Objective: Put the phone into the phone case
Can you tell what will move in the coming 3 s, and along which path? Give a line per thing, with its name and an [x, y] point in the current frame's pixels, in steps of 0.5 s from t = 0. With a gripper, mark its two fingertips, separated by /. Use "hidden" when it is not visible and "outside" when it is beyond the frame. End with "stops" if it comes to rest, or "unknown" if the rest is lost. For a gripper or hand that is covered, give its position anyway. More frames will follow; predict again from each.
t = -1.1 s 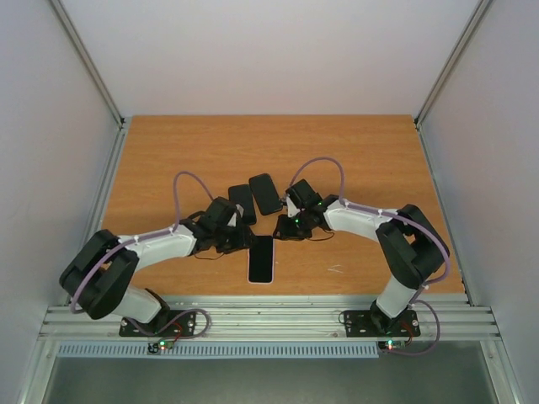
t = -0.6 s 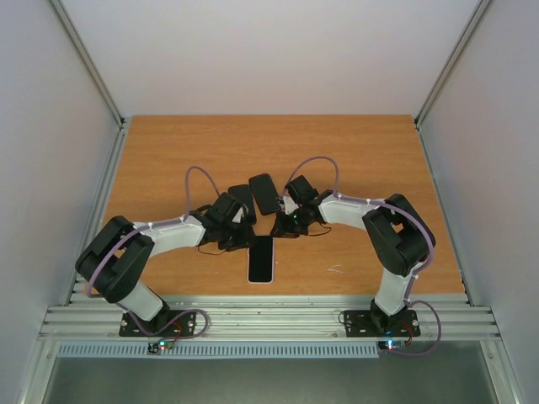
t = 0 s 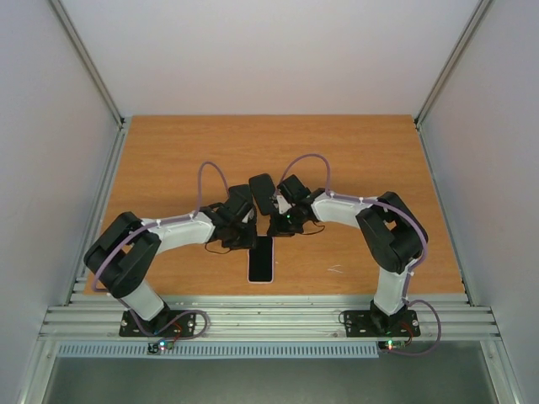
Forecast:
robot's left gripper: [250, 242]/[260, 242] [250, 242]/[260, 243] [250, 242]/[261, 243] [239, 247]/[255, 247] [211, 237]/[239, 235] [175, 233]/[205, 231] [175, 237]/[205, 236]
robot's right gripper: [269, 236]/[271, 235] [273, 238]/[275, 237] [273, 240]/[275, 238] [276, 246]/[281, 242] [297, 233]/[316, 221] [334, 224]/[367, 213] [344, 228]/[378, 219]

